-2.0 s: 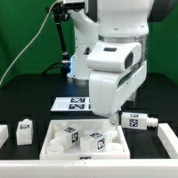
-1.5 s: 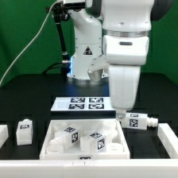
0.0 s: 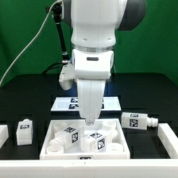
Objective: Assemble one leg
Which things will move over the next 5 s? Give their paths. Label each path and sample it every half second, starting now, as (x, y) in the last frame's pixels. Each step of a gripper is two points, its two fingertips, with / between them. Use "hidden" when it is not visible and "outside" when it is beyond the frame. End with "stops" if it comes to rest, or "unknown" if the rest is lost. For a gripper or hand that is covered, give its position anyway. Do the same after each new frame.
white square tabletop: (85, 142) (85, 142) (85, 142) (90, 140) (104, 142) (128, 142) (130, 143) stops
white table leg: (68, 137) (67, 137) (67, 137) (72, 136) (84, 137) (104, 138) (107, 139) stops
white table leg: (98, 141) (98, 141) (98, 141) (103, 139) (116, 141) (138, 141) (140, 143) stops
gripper: (89, 123)/(90, 108) (86, 130)/(87, 114) (86, 130)/(87, 119) (87, 125)/(87, 124) (102, 127)/(102, 126) (124, 128)/(123, 126) (125, 128)/(124, 124) (108, 107)/(106, 96) (99, 107)/(105, 95) (45, 108)/(69, 100) (41, 108)/(71, 102)

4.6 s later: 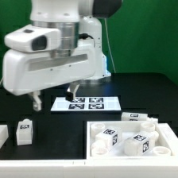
gripper: (39, 108)/(65, 101) (42, 107)/(72, 103) (26, 116)/(59, 113) (28, 117)/(61, 114) (9, 118)/(42, 112) (2, 121)/(37, 115) (15, 127)/(47, 121) (25, 126)/(55, 121) (18, 129)/(49, 122) (9, 128)/(41, 125) (3, 128)/(35, 127)

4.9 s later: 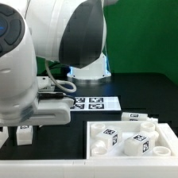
white table leg: (25, 132) (25, 132) (25, 132) (23, 131) (25, 131) (29, 130) (32, 127) (38, 110) (41, 103) (43, 103) (63, 102)
gripper: (3, 128)/(35, 127) (9, 129)/(40, 126) (20, 118)/(49, 115) (17, 125)/(46, 122) (14, 130)/(42, 126) (14, 131)/(43, 128) (20, 133)/(36, 131) (26, 120)/(39, 118) (31, 105)/(45, 104) (38, 102)/(52, 101) (49, 101)/(64, 100)

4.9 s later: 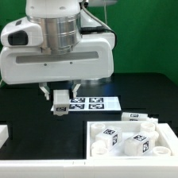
white table leg: (61, 102) (72, 100) (98, 98) (125, 95) (130, 99) (142, 106) (163, 108) (162, 119) (164, 126) (164, 130) (163, 134)
gripper: (51, 100)/(66, 99) (78, 91)/(92, 89) (87, 91)/(101, 89) (126, 85)/(141, 82) (123, 89)/(139, 87) (135, 93)/(151, 91) (155, 95)/(171, 93) (155, 108)/(171, 106) (158, 114)/(174, 112) (156, 123)/(172, 121) (154, 122)/(171, 121)

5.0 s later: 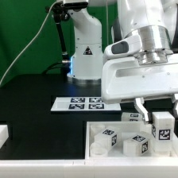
gripper: (154, 122)/(171, 121) (147, 103)/outside (150, 106)/outside (144, 108)/outside (145, 112)/outside (141, 122)/outside (149, 122)/(170, 121) (152, 121)/(169, 121) (154, 121)/(168, 124) (163, 120)/(171, 125) (153, 118)/(176, 127)

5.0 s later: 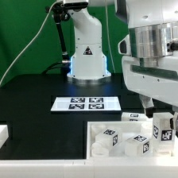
gripper: (153, 118)/(176, 127) (148, 119)/outside (146, 122)/outside (148, 123)/outside (157, 123)/(172, 122) (156, 122)/(173, 123) (159, 121)/(171, 125) (156, 120)/(174, 127) (145, 118)/outside (146, 122)/outside (149, 123)/outside

